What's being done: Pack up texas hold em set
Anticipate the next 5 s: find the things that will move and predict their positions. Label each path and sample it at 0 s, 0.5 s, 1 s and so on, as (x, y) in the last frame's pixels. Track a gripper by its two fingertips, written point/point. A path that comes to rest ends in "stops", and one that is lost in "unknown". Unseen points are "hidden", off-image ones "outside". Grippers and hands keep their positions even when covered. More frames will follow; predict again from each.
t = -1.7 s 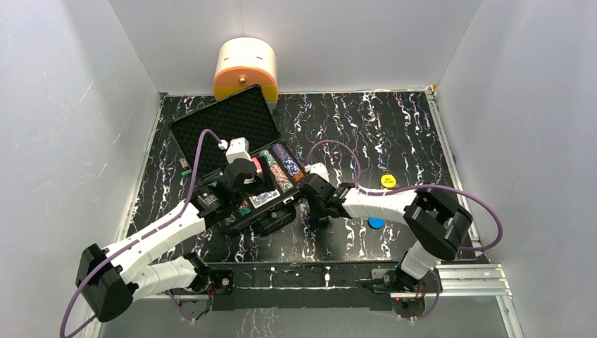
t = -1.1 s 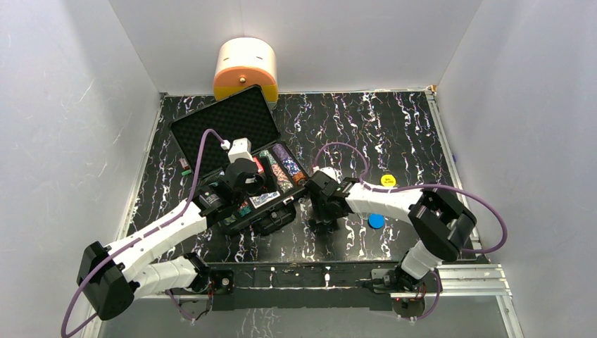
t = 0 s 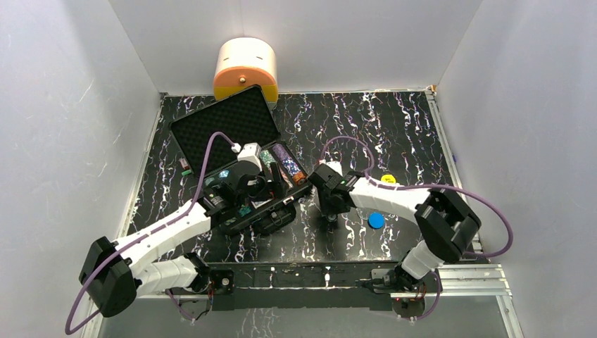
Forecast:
dark poker chip: (332, 218) hidden (298, 241) (302, 249) (304, 249) hidden hidden hidden hidden hidden hidden
robot's left gripper: (264, 186)/(288, 185) (301, 201)/(317, 203) (310, 203)/(319, 204) (281, 188)/(291, 188) (253, 170)/(265, 168) (246, 166)/(259, 164) (242, 166)/(256, 164) (241, 167)/(256, 164) (242, 169)/(258, 166) (262, 189)/(281, 188) (291, 216)/(304, 217)
robot's right gripper: (327, 213)/(338, 211) (328, 201)/(339, 202) (322, 204)/(331, 207) (316, 217)/(328, 216) (305, 240)/(316, 235) (306, 248)/(312, 245) (297, 254)/(313, 243) (299, 254)/(312, 245) (300, 249)/(311, 243) (321, 229)/(332, 227) (319, 223)/(331, 222)

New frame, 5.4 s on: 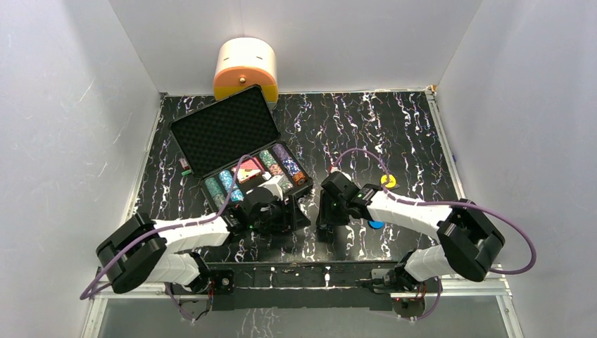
robot's left gripper: (299, 221)/(310, 223) (303, 221)/(315, 223) (309, 218)/(314, 219) (311, 217)/(312, 217) (309, 214)/(309, 214) (287, 205)/(287, 205) (250, 224)/(250, 224) (237, 227)/(237, 227) (233, 226)/(233, 226) (228, 225)/(229, 225) (228, 224)/(229, 225)
robot's right gripper: (318, 222)/(329, 223) (311, 214)/(320, 218) (308, 214)/(317, 220) (307, 212)/(315, 219) (305, 201)/(322, 212) (305, 186)/(321, 182) (306, 188)/(323, 186) (307, 187)/(324, 186) (309, 186)/(326, 186) (311, 186)/(329, 186) (314, 186)/(333, 186)

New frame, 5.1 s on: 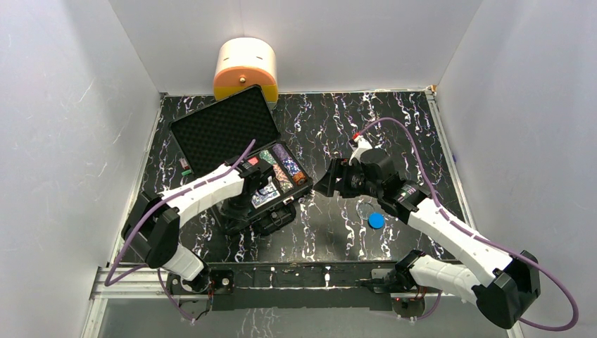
dark poker chip: hidden hidden hidden hidden hidden hidden hidden (277, 165) (277, 165) (265, 169) hidden
robot's left gripper: (228, 224)/(229, 224) (228, 224)/(230, 225) (229, 222)/(231, 223) (229, 220)/(231, 221) (235, 220)/(235, 220) (240, 216)/(240, 216) (243, 210)/(243, 210) (266, 173)/(266, 173) (279, 161)/(279, 161) (266, 158)/(277, 162) (196, 110)/(217, 112)
robot's right gripper: (314, 186)/(333, 186) (314, 186)/(333, 186) (314, 187)/(333, 187) (314, 188)/(332, 188) (313, 189)/(331, 188) (312, 189)/(330, 189) (310, 190)/(327, 189) (285, 184)/(293, 180) (279, 169)/(279, 166) (277, 168)/(277, 168) (253, 193)/(253, 193)

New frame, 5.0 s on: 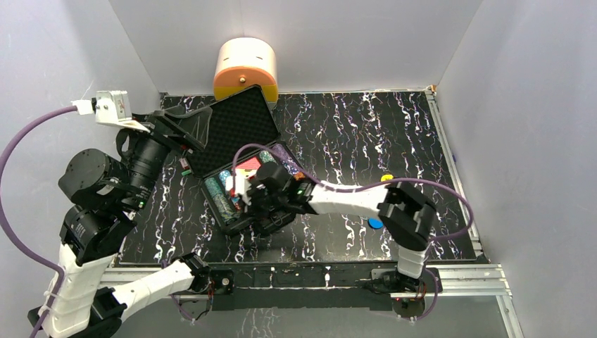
robot's left gripper: (184, 106)/(208, 107) (177, 106)/(203, 106) (175, 108)/(201, 107) (175, 108)/(202, 108) (177, 108)/(205, 108) (206, 116)/(240, 118) (234, 153)/(264, 156) (253, 178)/(279, 182) (253, 177)/(279, 181) (219, 159)/(249, 159) (196, 160)/(227, 156)
robot's right gripper: (240, 215)/(240, 215) (231, 219)/(231, 219) (233, 222)/(232, 218) (233, 228)/(232, 218) (234, 203)/(237, 189) (288, 173)/(303, 164) (337, 180)/(362, 183) (353, 207)/(378, 210) (355, 208)/(373, 211) (305, 165)/(323, 165) (245, 163)/(261, 158)

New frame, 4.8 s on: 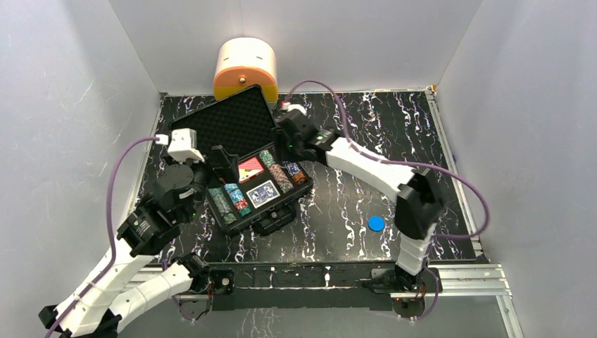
robot's left gripper: (207, 157)/(237, 155) (197, 161)/(227, 157) (200, 162)/(230, 158) (201, 164)/(231, 161) (215, 170)/(244, 169) (227, 176)/(254, 175) (227, 176)/(254, 175) (224, 174)/(251, 173) (209, 166)/(238, 164) (182, 160)/(213, 155) (180, 161)/(211, 156)
robot's right gripper: (276, 158)/(293, 156) (244, 165)/(260, 160) (238, 171)/(256, 164) (239, 165)/(261, 157) (319, 170)/(345, 169) (368, 210)/(391, 223) (368, 217)/(384, 230) (364, 211)/(377, 218) (333, 185)/(348, 189) (263, 162)/(278, 160) (240, 165)/(253, 159)

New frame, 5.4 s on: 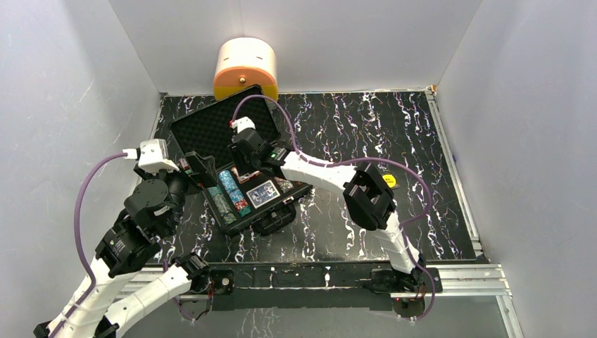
yellow big blind button: (388, 181) (388, 181) hidden hidden (388, 181) (386, 181) (378, 179) (359, 181) (345, 194) (337, 203) (336, 207)
robot's left gripper: (181, 162)/(212, 156) (181, 162)/(213, 157) (183, 164)/(214, 159) (210, 172)/(239, 170) (214, 172)/(242, 170) (214, 171)/(242, 170) (213, 171)/(242, 170) (214, 171)/(243, 170) (217, 172)/(245, 170) (236, 177)/(262, 177) (289, 204)/(308, 203)
robot's right gripper: (238, 166)/(252, 160) (235, 170)/(254, 162) (243, 159)/(265, 152) (351, 158)/(376, 164) (376, 180)/(400, 188) (378, 176)/(399, 184) (378, 177)/(396, 183) (366, 170)/(384, 175) (341, 177)/(357, 182) (331, 195)/(345, 204) (327, 197)/(337, 210)

